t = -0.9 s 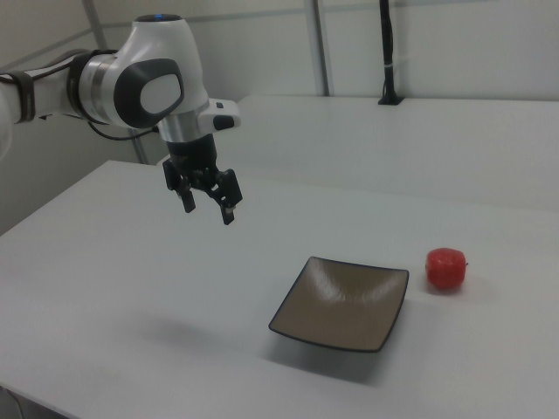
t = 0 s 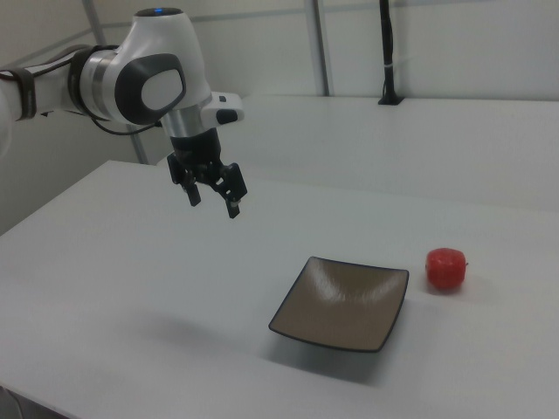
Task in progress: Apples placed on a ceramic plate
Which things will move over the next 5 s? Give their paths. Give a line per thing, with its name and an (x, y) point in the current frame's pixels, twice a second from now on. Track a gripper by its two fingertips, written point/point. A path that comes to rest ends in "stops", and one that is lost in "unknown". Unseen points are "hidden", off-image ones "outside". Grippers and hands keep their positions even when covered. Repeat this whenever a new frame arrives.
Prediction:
red apple: (445, 269) (445, 269) (445, 269) (445, 269) (445, 269) (445, 269) (445, 269) (447, 265) (450, 259) (443, 237) (412, 247)
gripper: (235, 216)/(200, 205) (289, 205)/(262, 186) (370, 211)/(355, 181) (427, 238)/(419, 203) (453, 262)/(445, 226) (459, 274)/(448, 239) (457, 276)/(446, 241) (457, 282)/(445, 249) (455, 277)/(445, 253) (462, 241)/(451, 215) (397, 261)/(382, 240)

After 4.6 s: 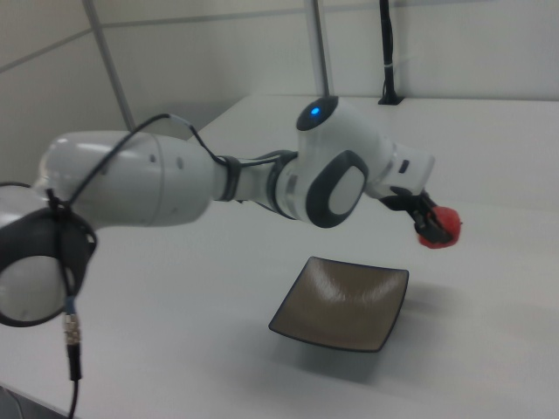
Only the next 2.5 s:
red apple: (439, 228) (401, 255) (363, 283) (347, 295) stops
gripper: (448, 239)/(436, 214) (377, 272)/(361, 253) (369, 280)/(347, 255) (330, 278)/(302, 260) (275, 235)/(241, 226) (234, 219)/(201, 209)

